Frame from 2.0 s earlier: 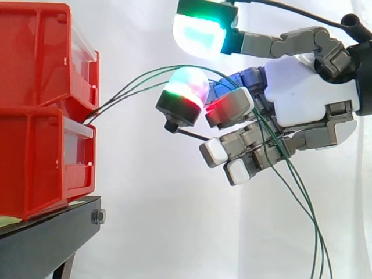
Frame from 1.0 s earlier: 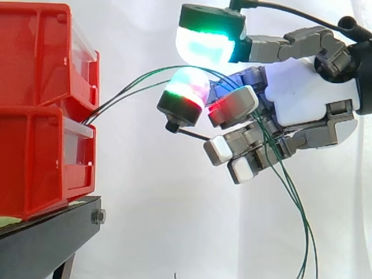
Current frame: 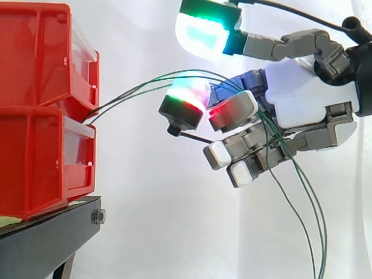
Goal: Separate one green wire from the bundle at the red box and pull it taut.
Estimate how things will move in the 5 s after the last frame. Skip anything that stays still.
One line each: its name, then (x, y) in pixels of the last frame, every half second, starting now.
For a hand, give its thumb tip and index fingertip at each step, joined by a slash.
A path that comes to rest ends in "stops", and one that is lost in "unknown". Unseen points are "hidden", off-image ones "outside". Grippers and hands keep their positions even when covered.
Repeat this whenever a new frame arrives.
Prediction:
green wire: (249, 107) (248, 113) (245, 114) (248, 115) (235, 137) (231, 145) (228, 130) (252, 107) (243, 107) (238, 125) (234, 133)
green wire: (249, 102) (245, 105) (245, 107) (247, 106) (238, 125) (233, 139) (227, 126) (249, 102) (248, 105) (237, 128) (229, 141)
green wire: (251, 105) (246, 106) (247, 108) (248, 107) (239, 126) (235, 140) (229, 123) (251, 103) (250, 107) (237, 131) (220, 149)
five-fingered robot hand: (196, 49)/(194, 77) (201, 70)/(198, 84) (212, 77)/(197, 84) (203, 67)/(195, 86) (209, 105)/(201, 120) (218, 128)/(206, 135) (206, 99)/(202, 120) (214, 82)/(206, 90) (225, 95)/(206, 93) (225, 123)/(207, 118) (223, 135)/(207, 127)

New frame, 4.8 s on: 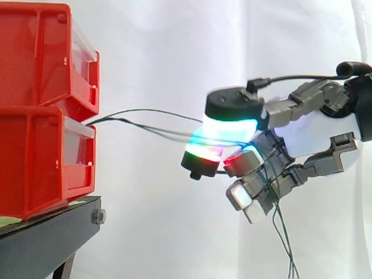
green wire: (235, 137) (232, 128) (228, 120) (226, 118) (227, 130) (230, 140) (235, 136) (240, 129) (242, 122) (244, 117) (243, 115)
green wire: (231, 142) (225, 138) (220, 134) (219, 134) (222, 143) (227, 150) (234, 141) (239, 131) (243, 124) (246, 118) (244, 116)
green wire: (229, 145) (205, 155) (182, 165) (186, 163) (186, 161) (191, 157) (195, 154) (197, 150) (198, 148) stops
five-fingered robot hand: (224, 139)/(208, 133) (221, 129)/(205, 119) (218, 119)/(202, 105) (216, 110)/(201, 107) (218, 113)/(209, 124) (226, 124)/(214, 139) (223, 117)/(209, 134) (219, 106)/(208, 123) (218, 104)/(209, 116) (217, 101)/(211, 110) (217, 99)/(211, 107)

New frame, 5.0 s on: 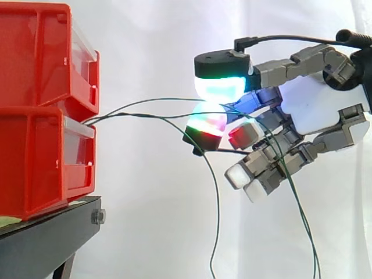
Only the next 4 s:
green wire: (243, 115) (221, 91) (222, 121) (214, 138) (208, 99) (209, 157) (209, 169) stops
green wire: (244, 116) (188, 186) (171, 192) (149, 197) (161, 196) (141, 196) (137, 196) stops
green wire: (196, 146) (163, 178) (157, 182) (145, 188) (150, 187) (138, 192) (134, 194) stops
five-fingered robot hand: (217, 99)/(211, 107) (213, 81)/(208, 90) (222, 116)/(217, 123) (220, 136)/(212, 142) (205, 91)/(195, 96) (229, 162)/(218, 167) (238, 179)/(226, 184) stops

